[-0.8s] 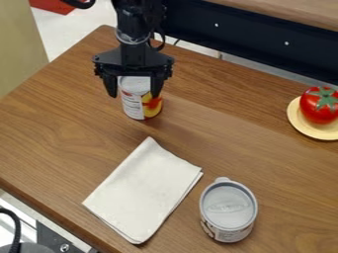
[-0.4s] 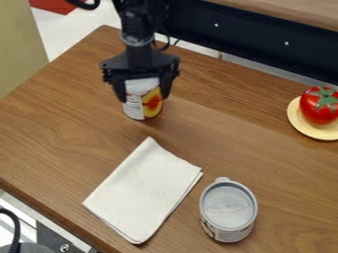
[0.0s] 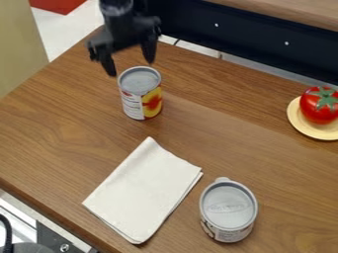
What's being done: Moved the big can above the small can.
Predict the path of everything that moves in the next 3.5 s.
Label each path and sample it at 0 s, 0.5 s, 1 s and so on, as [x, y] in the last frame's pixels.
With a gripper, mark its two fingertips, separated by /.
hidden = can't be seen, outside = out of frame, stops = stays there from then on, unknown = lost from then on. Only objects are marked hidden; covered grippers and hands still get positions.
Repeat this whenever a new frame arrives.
big can with peach label: [140, 93] [140, 93] [140, 93] [146, 94] [173, 109] [216, 125] [240, 133] [258, 141]
black robot gripper: [112, 75]/[151, 62] [108, 79]/[140, 63] [104, 82]/[129, 64] [116, 93]/[137, 73] [145, 110]/[166, 88] [186, 125]/[206, 101] [189, 122]/[211, 99] [182, 115]/[206, 95]

